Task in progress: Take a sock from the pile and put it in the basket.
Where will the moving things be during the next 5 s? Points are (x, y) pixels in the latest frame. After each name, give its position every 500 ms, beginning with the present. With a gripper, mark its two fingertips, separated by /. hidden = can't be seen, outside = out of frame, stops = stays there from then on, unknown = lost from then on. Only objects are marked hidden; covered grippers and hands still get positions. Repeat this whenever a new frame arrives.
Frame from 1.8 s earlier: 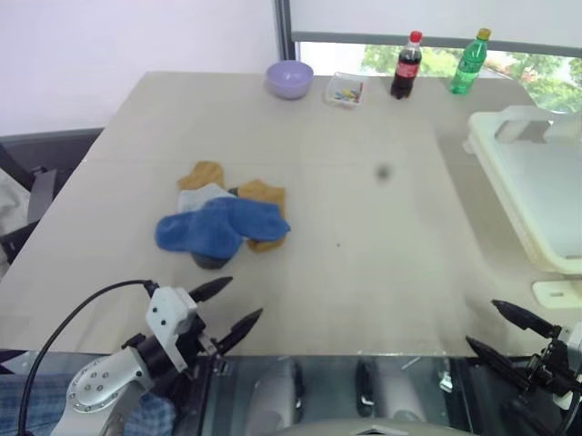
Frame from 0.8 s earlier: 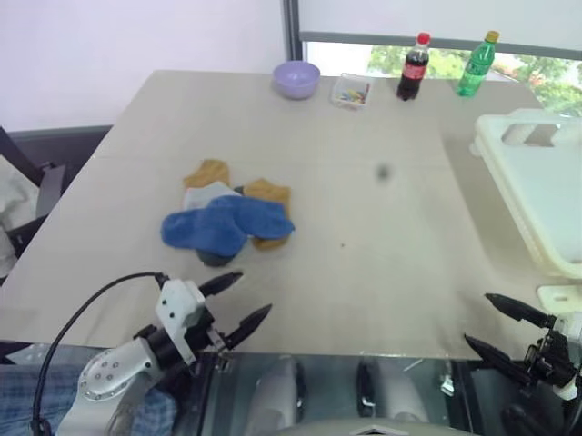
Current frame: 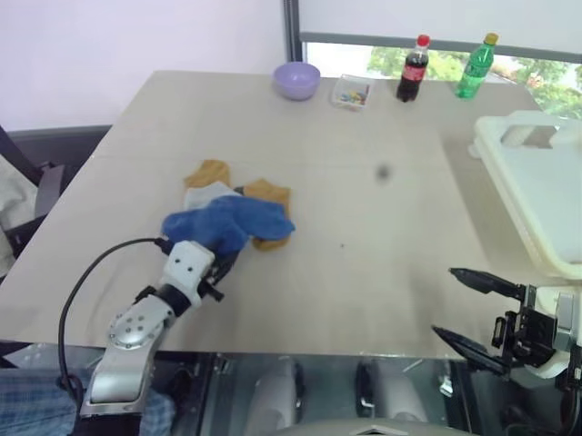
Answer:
blue sock: (206, 230) (207, 227) (284, 251) (360, 275) (376, 281) stops
left gripper: (219, 241)/(239, 251) (238, 237)/(246, 239) (316, 267)/(324, 271) (395, 297)/(403, 302) (374, 260)/(394, 284) (313, 233)/(333, 254) (282, 226)/(304, 245) (280, 223)/(304, 240) (284, 223)/(301, 234) (292, 222)/(298, 225) (298, 217)/(301, 220)
right gripper: (448, 270)/(431, 326) (457, 274)/(437, 331) (478, 260)/(455, 315) (499, 245)/(473, 300) (492, 255)/(471, 311) (475, 272)/(464, 333) (469, 281)/(461, 344) (469, 285)/(460, 347) (469, 286)/(459, 347) (469, 285)/(458, 344) (469, 284)/(458, 343)

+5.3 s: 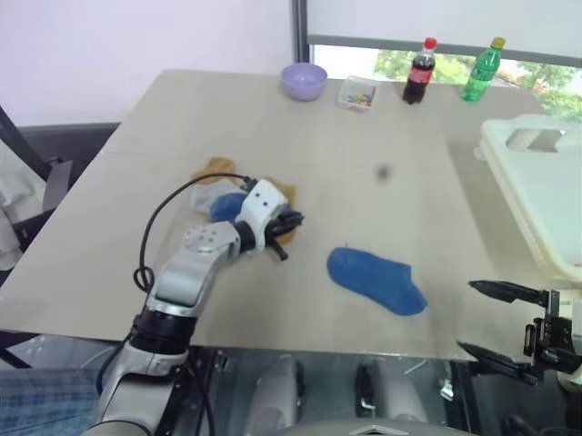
blue sock: (254, 212) (256, 213) (256, 213) (257, 212) (275, 212) (320, 212) (352, 213) (376, 214) stops
left gripper: (301, 214)/(305, 218) (293, 218)/(304, 231) (291, 221)/(307, 233) (297, 225)/(301, 228) (316, 221)/(319, 224) (361, 214)/(364, 217) (380, 198)/(391, 205) (391, 173)/(412, 186) (335, 187)/(353, 198) (337, 194)/(355, 205) (345, 198)/(350, 202)
right gripper: (468, 282)/(457, 342) (467, 288)/(455, 347) (469, 288)/(457, 347) (469, 289)/(456, 347) (472, 279)/(455, 336) (477, 255)/(454, 302) (490, 243)/(459, 275) (497, 233)/(459, 253) (439, 220)/(409, 223) (406, 229)/(400, 232) (408, 228)/(404, 230)

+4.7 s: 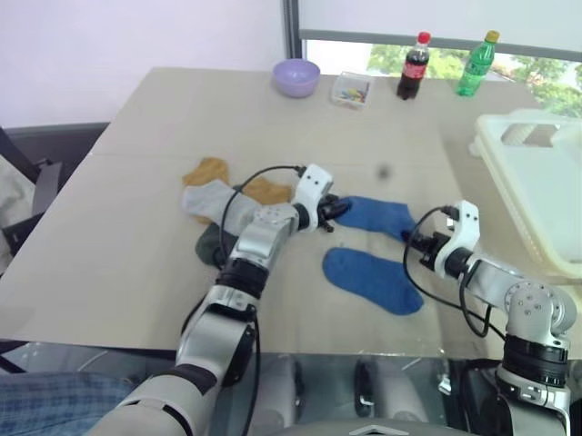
blue sock: (374, 216) (377, 213) (381, 242) (380, 265) (378, 276) (377, 280) stops
left gripper: (345, 199)/(352, 203) (346, 198)/(348, 201) (342, 221)/(345, 223) (339, 240)/(342, 243) (339, 250)/(342, 253) (340, 254)/(343, 257) (341, 254)/(345, 258) (339, 251)/(347, 258) (336, 247)/(350, 260) (333, 246)/(351, 263) (333, 254)/(343, 265)
right gripper: (405, 232)/(401, 233) (410, 225)/(406, 227) (412, 259)/(408, 261) (414, 283)/(410, 286) (414, 294)/(411, 296) (413, 288)/(407, 295) (412, 260)/(397, 278) (400, 256)/(383, 282) (394, 262)/(380, 288) (390, 266)/(377, 294) (388, 267)/(375, 294)

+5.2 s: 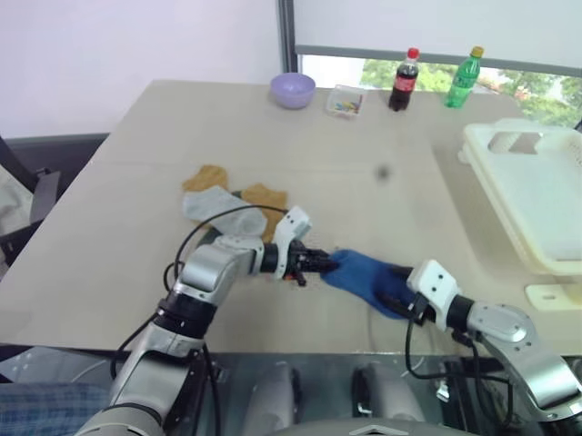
blue sock: (373, 283) (374, 284) (375, 282) (376, 283) (387, 287) (392, 291) (396, 295) (399, 299) (393, 299) (417, 251) (433, 216)
blue sock: (373, 282) (374, 283) (375, 280) (376, 282) (387, 285) (392, 290) (396, 294) (399, 298) (393, 298) (417, 250) (433, 216)
left gripper: (333, 257)/(340, 265) (337, 267)/(340, 269) (342, 258)/(346, 260) (351, 259)/(355, 261) (371, 246)/(374, 248) (387, 249)/(391, 251) (403, 262)/(407, 264) (419, 275)/(423, 277) (416, 271)/(419, 272) (358, 222)/(377, 254) (373, 212)/(392, 250)
right gripper: (387, 267)/(375, 294) (387, 267)/(374, 294) (384, 264)/(371, 292) (385, 265)/(372, 292) (390, 268)/(376, 297) (402, 275)/(383, 301) (417, 285)/(392, 303) (432, 294)/(400, 305) (403, 307)/(398, 310) (426, 262)/(421, 264) (443, 228)/(438, 231)

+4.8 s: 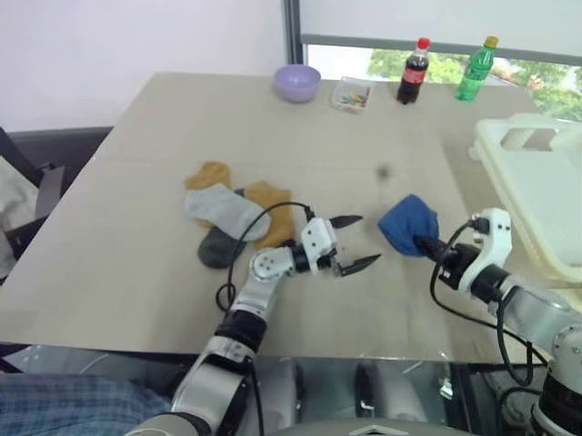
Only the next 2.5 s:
blue sock: (409, 226) (468, 202) (577, 197) (575, 203) (574, 210) (573, 213)
blue sock: (409, 225) (468, 202) (577, 197) (575, 203) (574, 210) (573, 213)
left gripper: (363, 217)/(382, 254) (387, 205)/(407, 244) (416, 190)/(436, 233) (392, 202)/(411, 243) (368, 214)/(386, 253) (340, 231)/(356, 267)
right gripper: (417, 237)/(414, 239) (480, 215)/(476, 218) outside outside outside (464, 222)/(436, 239)

